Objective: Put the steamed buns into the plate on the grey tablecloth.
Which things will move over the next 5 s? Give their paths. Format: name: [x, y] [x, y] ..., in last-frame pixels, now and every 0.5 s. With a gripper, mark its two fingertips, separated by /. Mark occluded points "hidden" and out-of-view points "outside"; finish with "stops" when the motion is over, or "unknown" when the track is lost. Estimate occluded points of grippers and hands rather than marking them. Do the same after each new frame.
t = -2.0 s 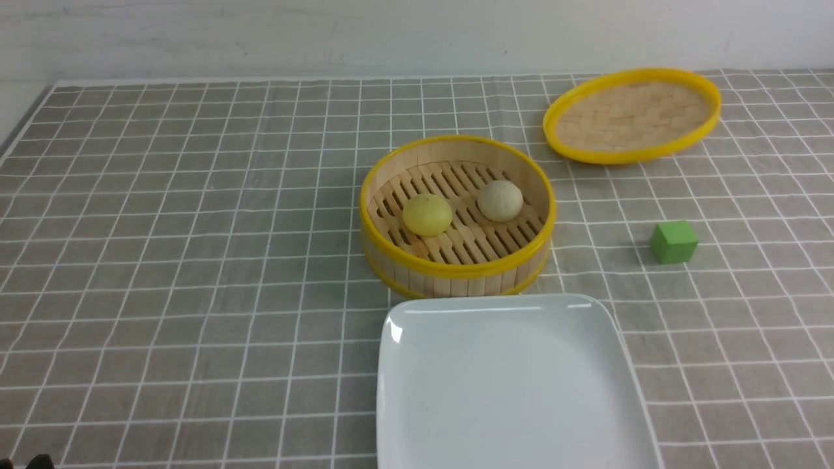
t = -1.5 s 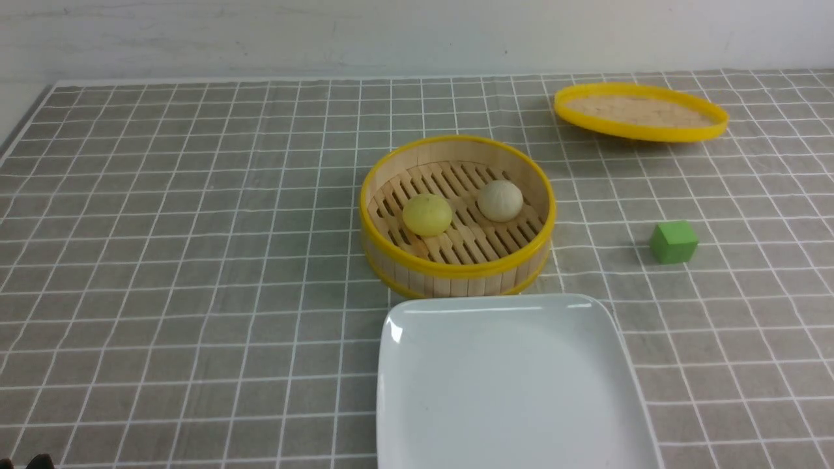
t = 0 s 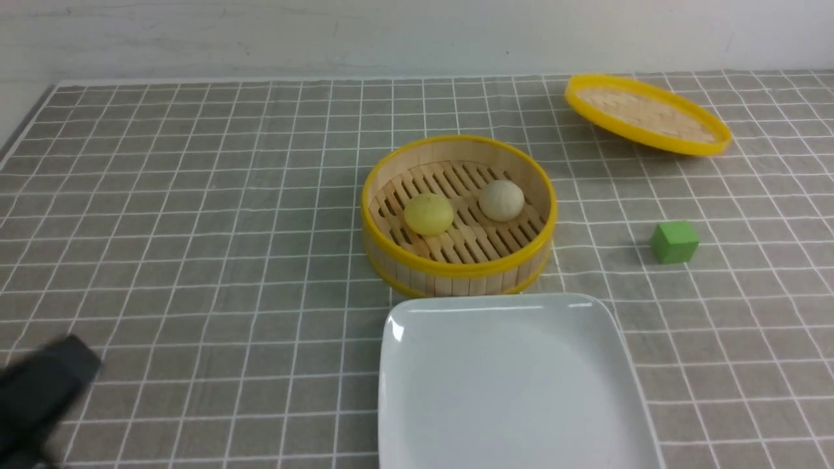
white steamed bun: [500, 201] [500, 201] [500, 201] [500, 201] [512, 188] [527, 255] [543, 322] [558, 390] stops
robot's left gripper: [75, 353]/[78, 350] [185, 442]/[185, 442] [184, 437]/[186, 436] [180, 439]/[185, 437] [178, 440]/[186, 437] [168, 444]/[177, 440] [153, 451]/[164, 448] [161, 418]/[173, 414] [207, 307]/[218, 304] [362, 183]/[386, 181] [408, 197]/[447, 201]
robot's right gripper: outside [756, 374]/[759, 375] [545, 203]/[556, 201] [490, 175]/[519, 164] [510, 169]/[512, 168] [586, 119]/[589, 118] [538, 362]/[549, 357] [564, 306]/[591, 292] [788, 296]/[788, 296] [794, 337]/[795, 337] [787, 328]/[789, 327]

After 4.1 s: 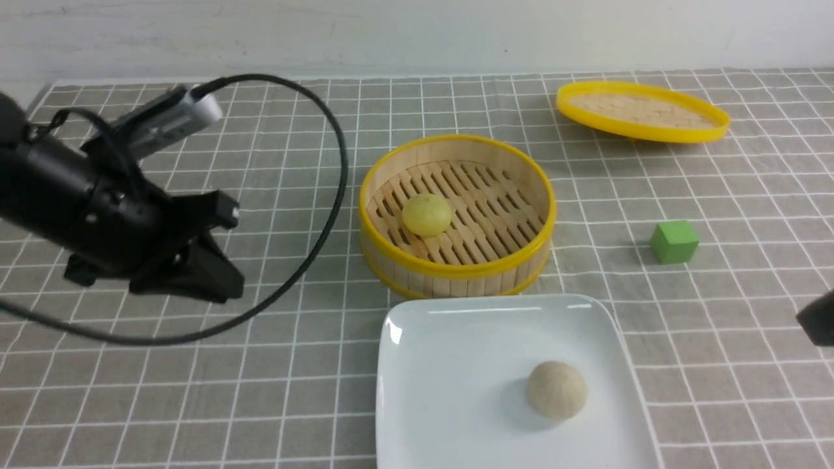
yellow steamed bun: [427, 215] [427, 215] [423, 210] [417, 203] [426, 292] [438, 381] [443, 380] [449, 379] stops
robot's left gripper: [232, 291]/[243, 288] [384, 171]/[418, 170] [406, 202]/[444, 208] [423, 206]/[425, 207] [395, 126]/[397, 126] [451, 364]/[454, 365] [461, 345]/[501, 359] [465, 333]/[509, 348] [499, 300]/[500, 300] [492, 296]/[492, 296] [494, 293]/[495, 293]
robot's right gripper: [810, 323]/[810, 323] [791, 334]/[792, 334] [786, 328]/[788, 327] [779, 328]/[782, 327] [777, 330]/[780, 328] [774, 336]/[779, 333] outside outside outside outside outside

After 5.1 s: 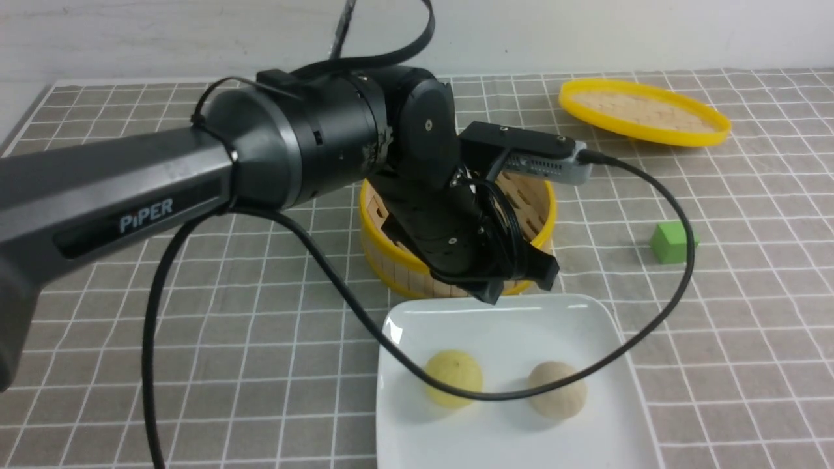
robot's left gripper: [495, 293]/[496, 293] [493, 267]/[495, 268] [309, 177]/[312, 179] [179, 384]/[181, 385] [197, 369]/[201, 370] [203, 395]/[208, 397] [64, 435]/[72, 435] outside outside stops

